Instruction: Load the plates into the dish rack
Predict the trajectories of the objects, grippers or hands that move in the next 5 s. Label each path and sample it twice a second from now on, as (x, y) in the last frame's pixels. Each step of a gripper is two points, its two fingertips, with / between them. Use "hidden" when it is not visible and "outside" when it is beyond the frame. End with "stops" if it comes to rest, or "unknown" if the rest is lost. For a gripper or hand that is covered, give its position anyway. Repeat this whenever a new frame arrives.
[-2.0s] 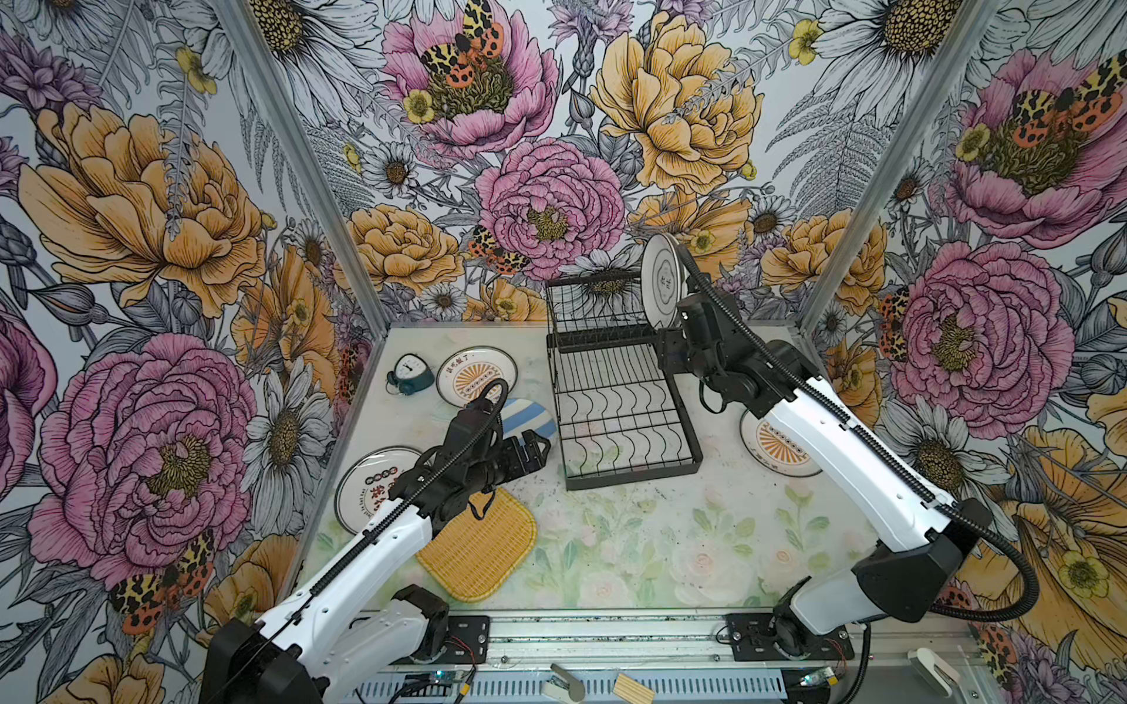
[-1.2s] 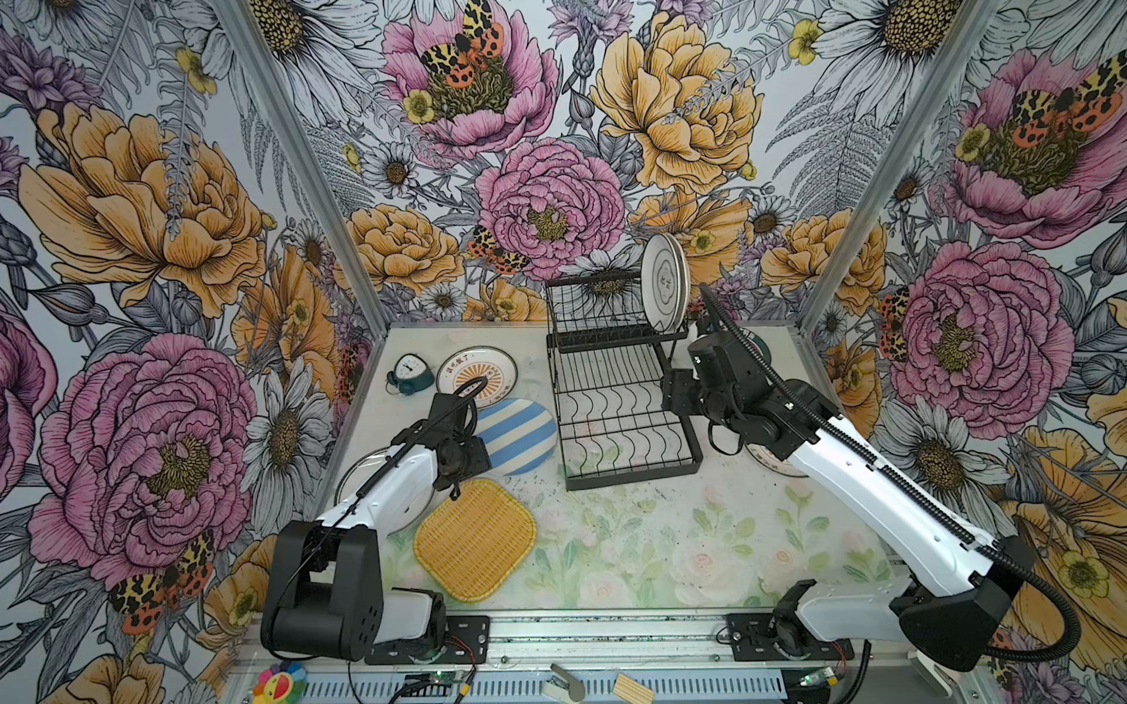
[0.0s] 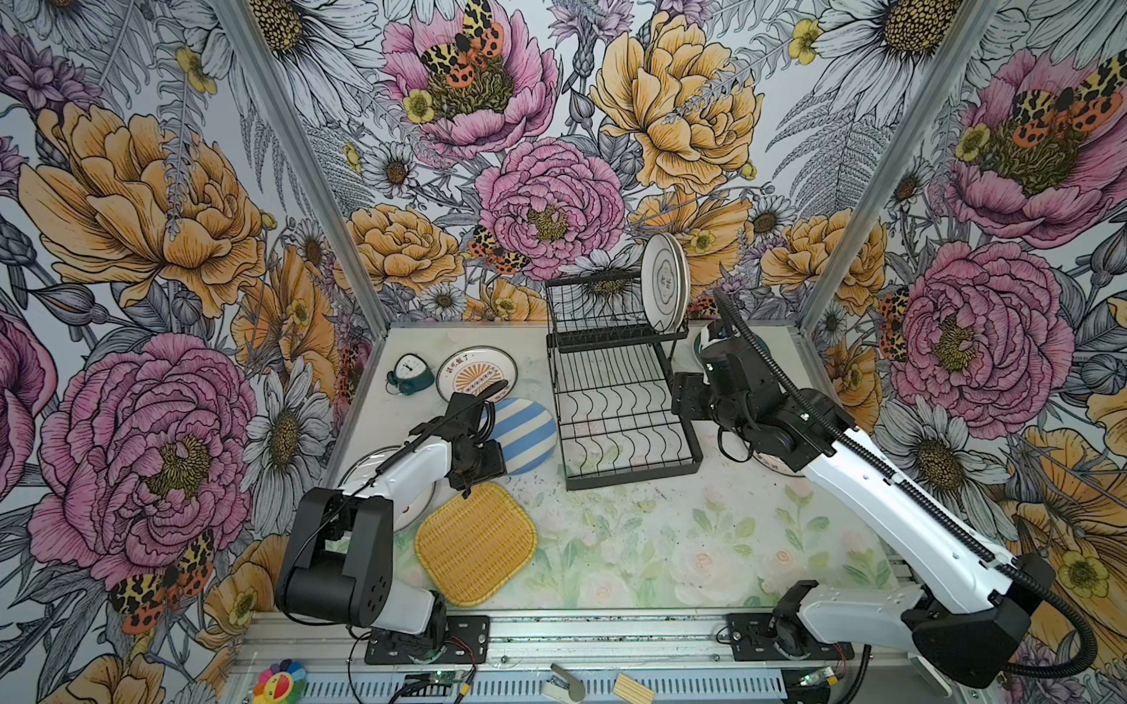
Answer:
yellow woven square plate: (475, 544) (475, 544) (475, 544) (475, 544) (478, 544) (485, 544) (499, 544) (516, 544) (519, 543) (525, 540) (535, 542)
left gripper: (500, 461)/(502, 473) (486, 464)/(489, 475) (465, 472)/(465, 482) (446, 483)/(441, 492) (450, 486)/(445, 495) (458, 486)/(453, 495) (472, 485)/(467, 494) (493, 482)/(490, 492) (498, 486)/(494, 495) (513, 478)/(511, 488) (528, 479)/(527, 489)
right gripper: (673, 385)/(680, 375) (674, 388)/(681, 377) (675, 388)/(682, 378) (678, 386)/(685, 375) (683, 382)/(690, 372) (688, 380)/(696, 370) (688, 380)/(696, 370) (690, 381)/(697, 370) (694, 384)/(702, 373) stops

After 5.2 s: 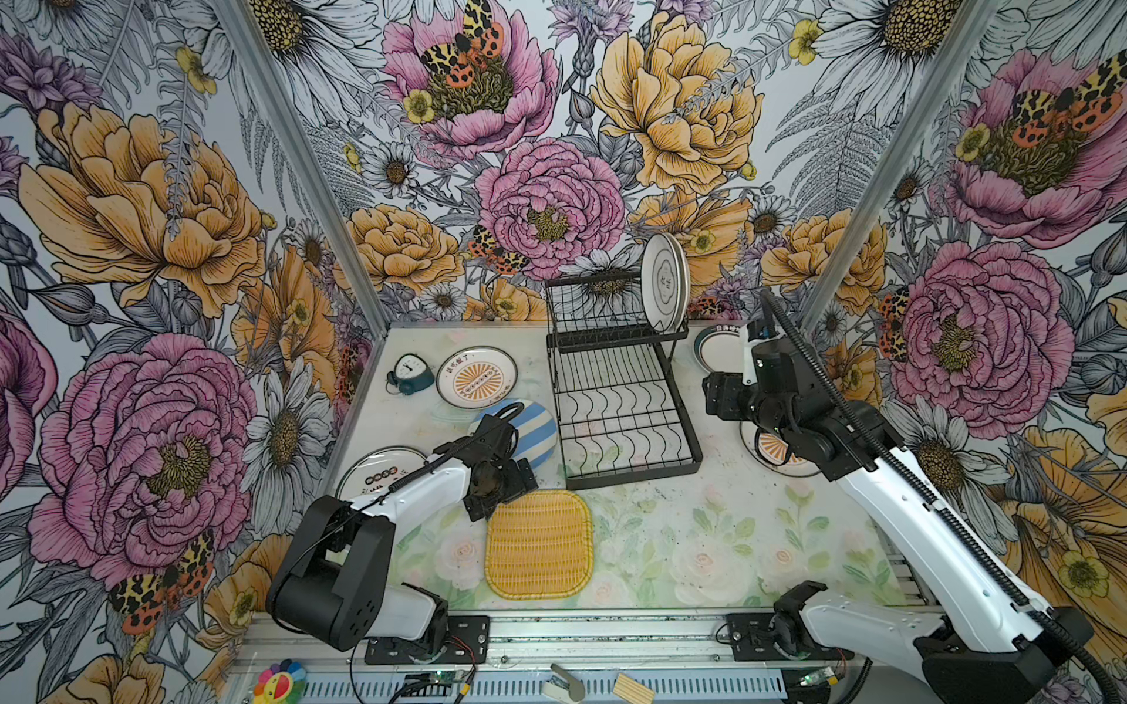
yellow woven square plate: (539, 544) (542, 547) (549, 549) (567, 552) (580, 554) (582, 554) (586, 553) (588, 551) (591, 547) (625, 514) (652, 414)
left gripper: (534, 480)/(532, 491) (530, 493)/(530, 503) (538, 501)/(538, 513) (554, 510)/(553, 523) (564, 521)/(561, 534) (561, 532)/(555, 544) (562, 532)/(557, 544) (565, 531)/(560, 543) (566, 525)/(561, 539) (547, 505)/(540, 517) (551, 494)/(544, 506)
right gripper: (703, 385)/(710, 375) (703, 392)/(710, 382) (696, 435)/(703, 425) (669, 482)/(678, 484) (639, 520)/(649, 530) (614, 534)/(622, 544) (602, 539)/(610, 547) (595, 541)/(601, 547) (603, 538)/(607, 543) (639, 509)/(642, 514) (666, 415)/(671, 420)

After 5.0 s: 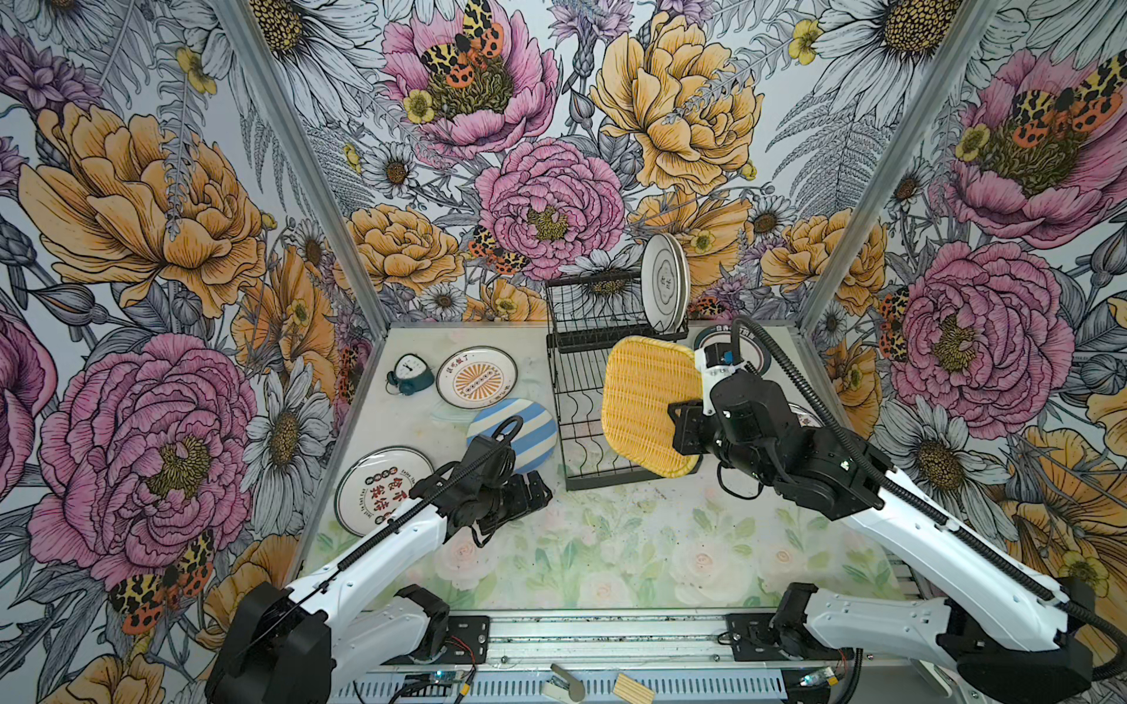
yellow woven square plate: (653, 407) (667, 335) (666, 286) (661, 263) (655, 262) (651, 266) (649, 270) stops
left gripper: (551, 493)/(544, 505) (557, 483)/(550, 495) (560, 474)/(553, 486) (561, 470)/(554, 482) (559, 470)/(552, 482) stops
right gripper: (667, 408)/(673, 414) (676, 351)/(681, 352) (665, 315)/(672, 314) (652, 298)/(659, 297) (644, 297)/(651, 295) (638, 297)/(646, 295) (637, 298)/(645, 297) (637, 300)/(645, 298) (637, 302)/(645, 300) (636, 303)/(648, 301) (648, 319)/(662, 316)

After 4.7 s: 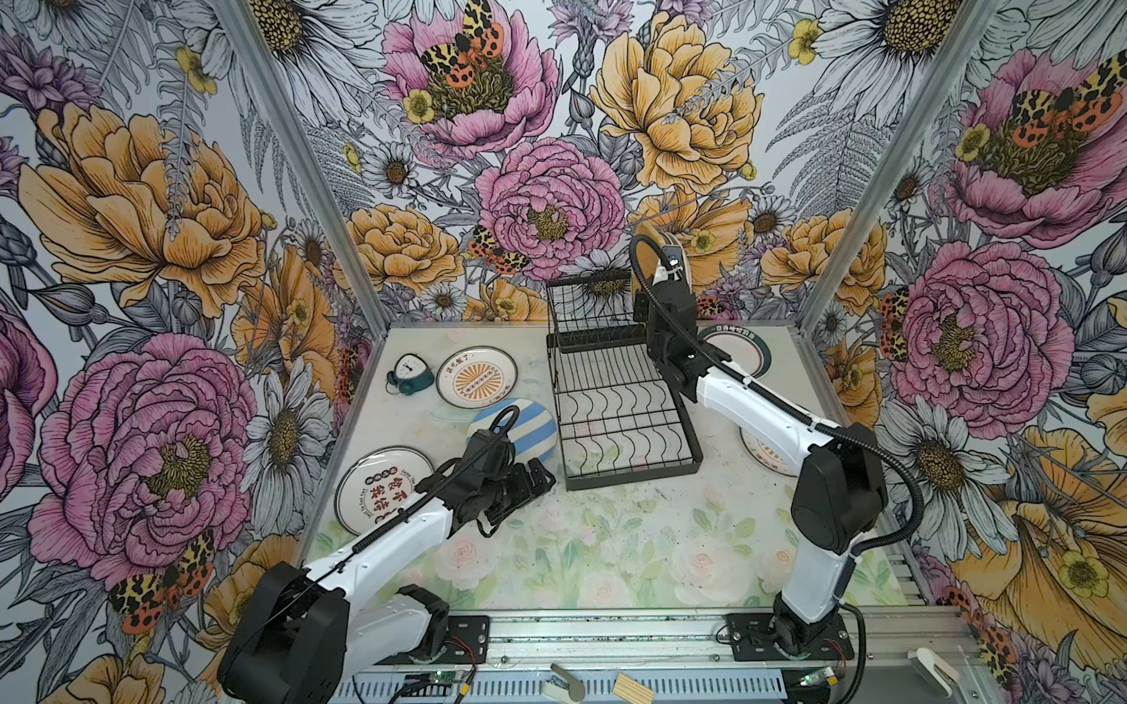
right gripper: (636, 303)/(650, 301) (657, 329)/(671, 326) (682, 361)/(696, 355) (729, 403)/(742, 389) (771, 430)/(781, 416) (788, 444)/(797, 436) (791, 455)/(798, 453) stops

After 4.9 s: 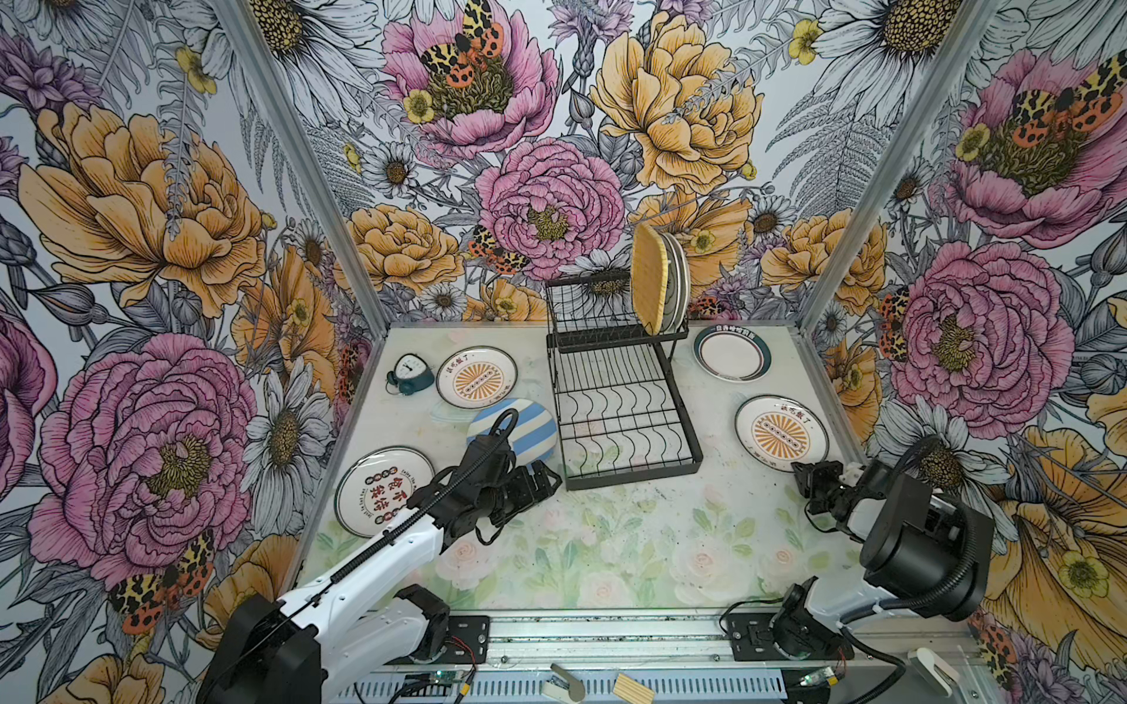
white plate with orange sunburst: (782, 433) (764, 417) (699, 421) (651, 431) (609, 441) (595, 445) (591, 444) (593, 445) (595, 447) (599, 434) (620, 375)
left gripper: (562, 479)/(553, 491) (565, 470)/(557, 484) (570, 463)/(560, 479) (575, 449)/(568, 461) (576, 439)/(571, 447) (566, 442)/(562, 447) (563, 441)/(561, 446) (565, 441)/(563, 446) (567, 443)/(565, 448) (565, 439)/(563, 445) (557, 436)/(552, 445)
right gripper: (791, 465)/(796, 463) (778, 449)/(784, 447) (724, 447)/(729, 445) (682, 449)/(686, 451) (645, 451)/(649, 456) (634, 450)/(637, 455) (624, 444)/(625, 449) (615, 437)/(617, 442) (612, 434)/(614, 440) (615, 422)/(617, 427) (636, 368)/(640, 372)

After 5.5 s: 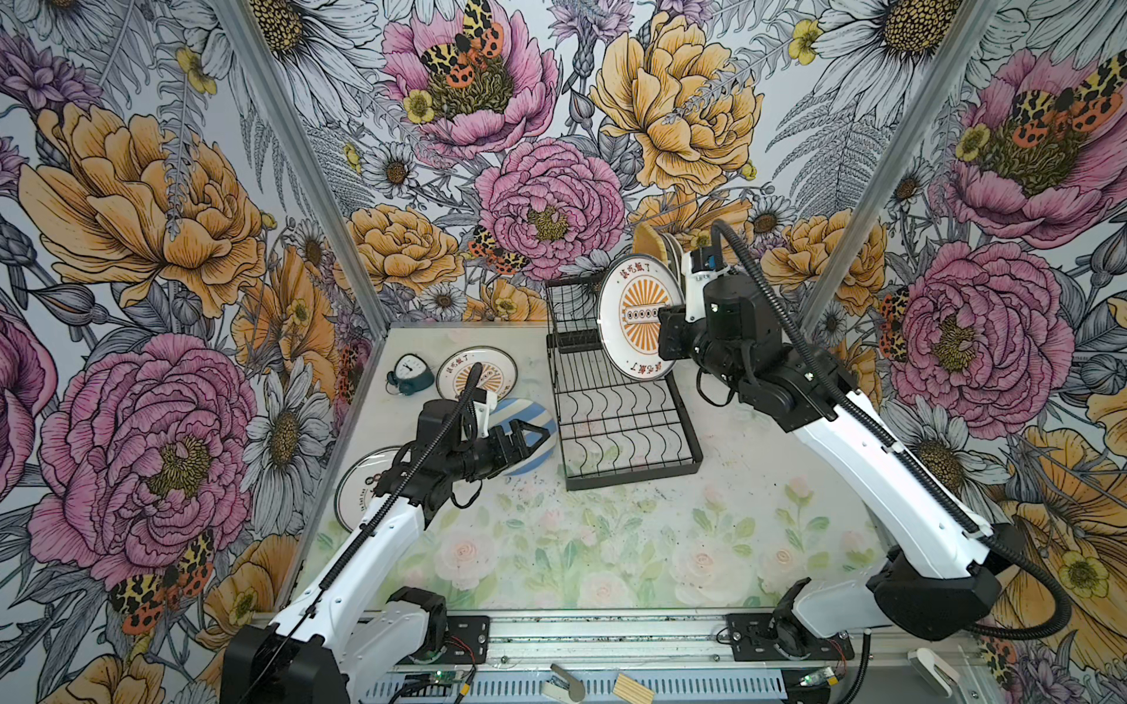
white plate with orange sunburst: (641, 317) (636, 291) (630, 268) (629, 271) (627, 275) (627, 275) (628, 278) (630, 285) stops
right gripper: (657, 313)/(662, 317) (637, 300)/(643, 300) (618, 287)/(625, 285) (618, 288)/(625, 286) (613, 290)/(620, 288) (615, 289)/(622, 287) (615, 292)/(622, 290) (616, 297)/(624, 296) (620, 294)/(633, 292) (629, 293)/(643, 291) (636, 297)/(650, 296)

